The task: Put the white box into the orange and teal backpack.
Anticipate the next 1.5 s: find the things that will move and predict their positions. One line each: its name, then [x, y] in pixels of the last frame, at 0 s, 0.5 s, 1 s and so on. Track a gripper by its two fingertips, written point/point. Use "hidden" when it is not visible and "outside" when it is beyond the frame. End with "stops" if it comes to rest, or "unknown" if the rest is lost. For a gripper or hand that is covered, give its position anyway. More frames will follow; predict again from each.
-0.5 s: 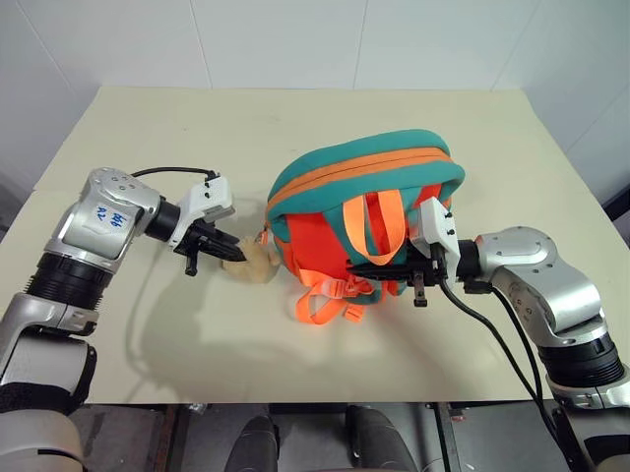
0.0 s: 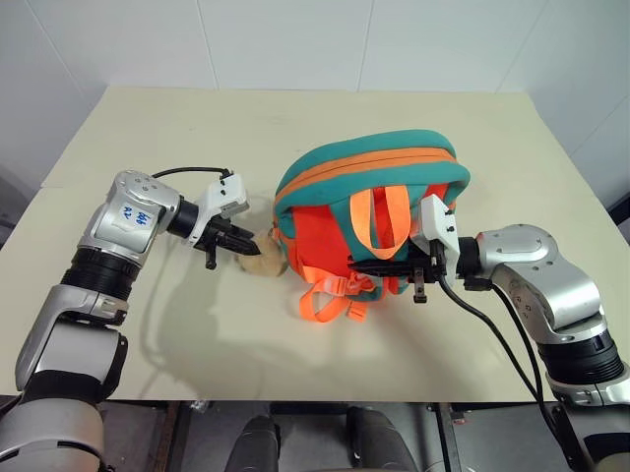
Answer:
left gripper: [256, 236]/[261, 253] [270, 221]/[276, 246] [205, 208]/[215, 246] [153, 206]/[167, 248]
right gripper: [351, 257]/[348, 265] [372, 242]/[357, 279] [429, 230]/[416, 275] [507, 212]/[488, 251]

